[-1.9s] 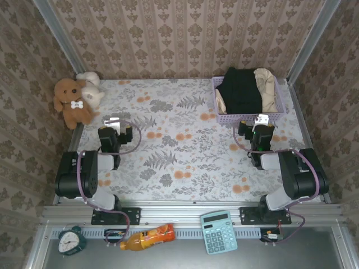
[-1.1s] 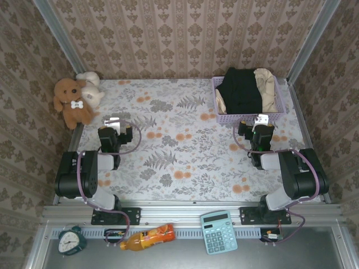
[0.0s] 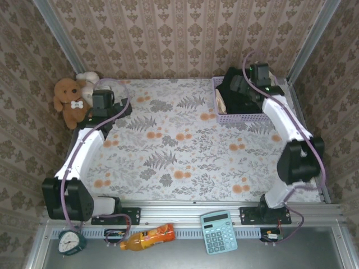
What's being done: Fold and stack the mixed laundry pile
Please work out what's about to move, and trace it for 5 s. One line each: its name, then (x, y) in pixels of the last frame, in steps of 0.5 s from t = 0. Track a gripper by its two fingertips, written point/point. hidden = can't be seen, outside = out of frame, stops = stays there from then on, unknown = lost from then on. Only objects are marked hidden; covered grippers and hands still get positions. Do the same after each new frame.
black t-shirt: (240, 92) (239, 88) (218, 89) (178, 104) (175, 144) (174, 152) (173, 152) (166, 145) (165, 145) (165, 134) (161, 133)
robot's left gripper: (104, 110)/(125, 104) (119, 116)/(138, 111) (125, 115)/(142, 108) (109, 118)/(128, 109) (117, 139)/(136, 132) (135, 161)/(149, 155) (144, 154)/(144, 154) (133, 136)/(133, 136) (134, 142)/(134, 142) (118, 126)/(118, 126) (110, 128)/(127, 121)
robot's right gripper: (237, 83)/(256, 90) (232, 96)/(233, 96) (227, 44)/(228, 44) (186, 86)/(187, 86) (188, 112)/(206, 116) (182, 151)/(198, 151) (186, 148)/(186, 148) (194, 142)/(206, 144) (186, 140)/(186, 140) (217, 126)/(217, 126) (198, 124)/(214, 128)

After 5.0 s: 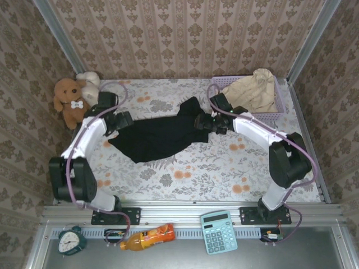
black t-shirt: (161, 133) (162, 131) (164, 123) (168, 105) (171, 112) (173, 137) (173, 137) (171, 136) (160, 128) (156, 136) (159, 121)
robot's left gripper: (111, 128)/(127, 122) (132, 160)/(144, 157) (133, 132)/(133, 132) (93, 71)/(94, 71) (104, 86)/(105, 86) (101, 114)/(119, 103) (123, 139)/(140, 130) (123, 140)/(139, 132) (133, 136)/(133, 136) (118, 114)/(118, 114) (98, 79)/(98, 79)
robot's right gripper: (198, 125)/(214, 129) (193, 138)/(208, 141) (197, 127)/(198, 128) (205, 97)/(205, 97) (203, 96)/(207, 97) (204, 119)/(219, 123) (200, 166)/(216, 165) (204, 151)/(205, 151) (212, 126)/(212, 126) stops

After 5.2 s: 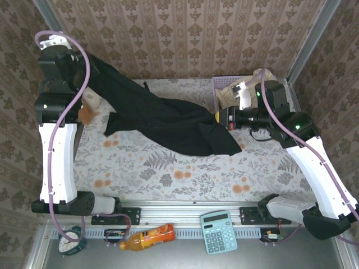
black t-shirt: (160, 115) (175, 120) (165, 50) (178, 100) (183, 120) (183, 120) (182, 122) (177, 127) (171, 133) (168, 136) (168, 136)
robot's left gripper: (83, 56)/(84, 56) (125, 76)/(125, 76) (83, 30)/(83, 30) (105, 154)/(120, 141) (126, 116)/(141, 107) (149, 103)/(159, 99) (158, 106)/(161, 105) (151, 108)/(151, 108) (131, 167)/(133, 167) (116, 137)/(130, 129) (110, 133)/(123, 123)
robot's right gripper: (216, 116)/(217, 116) (212, 94)/(213, 94) (231, 35)/(232, 35) (215, 145)/(227, 148) (208, 125)/(221, 129) (212, 125)/(224, 129) (219, 124)/(231, 129) (220, 125)/(230, 129) (213, 129)/(221, 133) (205, 121)/(212, 123) (203, 125)/(211, 127)

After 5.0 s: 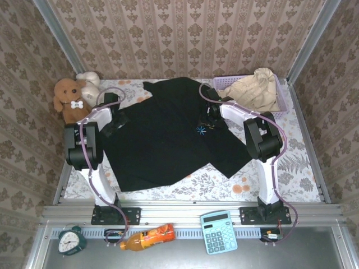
black t-shirt: (168, 136) (169, 136) (169, 136) (169, 136) (170, 134) (172, 123) stops
purple laundry basket: (251, 99) (255, 98) (262, 97) (271, 95) stops
beige garment: (251, 93) (255, 92) (261, 92) (270, 90) stops
robot's left gripper: (111, 133)/(123, 123) (104, 125)/(119, 116) (104, 118)/(121, 109) (110, 127)/(127, 118) (115, 130)/(129, 122) (120, 108)/(135, 99) (117, 109)/(135, 102) (117, 152)/(132, 147) (127, 157)/(127, 157) (114, 168)/(127, 163) (117, 160)/(127, 153)
robot's right gripper: (203, 125)/(210, 127) (206, 121)/(215, 123) (205, 100)/(215, 103) (210, 100)/(218, 102) (204, 108)/(209, 110) (216, 97)/(223, 101) (217, 113)/(230, 116) (219, 153)/(232, 156) (218, 150)/(231, 154) (218, 149)/(230, 153) (218, 144)/(230, 147)

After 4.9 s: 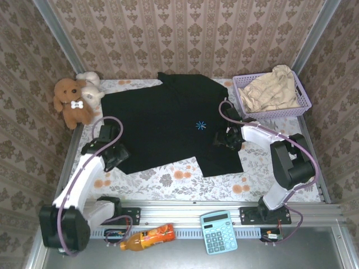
robot's left gripper: (114, 162)/(124, 155) (120, 158)/(129, 155) (122, 164)/(122, 164) (106, 178)/(113, 173) (102, 183)/(118, 168) (102, 177)/(118, 163) (101, 181)/(117, 166) (108, 188)/(117, 174) (113, 176)/(115, 172) (113, 176)/(113, 176) (104, 164)/(104, 164)
robot's right gripper: (218, 143)/(230, 147) (218, 146)/(231, 149) (221, 145)/(233, 149) (221, 145)/(235, 149) (233, 159)/(246, 164) (237, 169)/(242, 171) (237, 167)/(238, 167) (234, 167)/(234, 167) (233, 166)/(233, 166) (237, 170)/(237, 170) (233, 144)/(233, 144)

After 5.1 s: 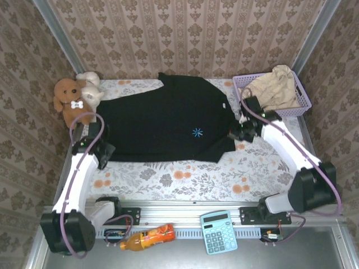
black t-shirt: (167, 124) (167, 115) (167, 115) (168, 119) (173, 131) (178, 135) stops
robot's left gripper: (103, 157)/(103, 157) (93, 121)/(107, 107) (121, 132)/(126, 128) (136, 143)/(136, 143) (130, 164)/(130, 164) (123, 162)/(125, 160) (132, 152)/(134, 150) (133, 153)/(135, 152) (135, 155)/(145, 149) (153, 159)/(164, 155) (154, 157)/(165, 153)
robot's right gripper: (231, 136)/(231, 136) (206, 77)/(220, 86) (220, 114)/(229, 117) (221, 126)/(222, 126) (231, 147)/(233, 147) (230, 144)/(240, 148) (212, 144)/(221, 147) (214, 144)/(214, 144) (206, 126)/(212, 128) (215, 131)/(223, 133) (210, 108)/(217, 113)

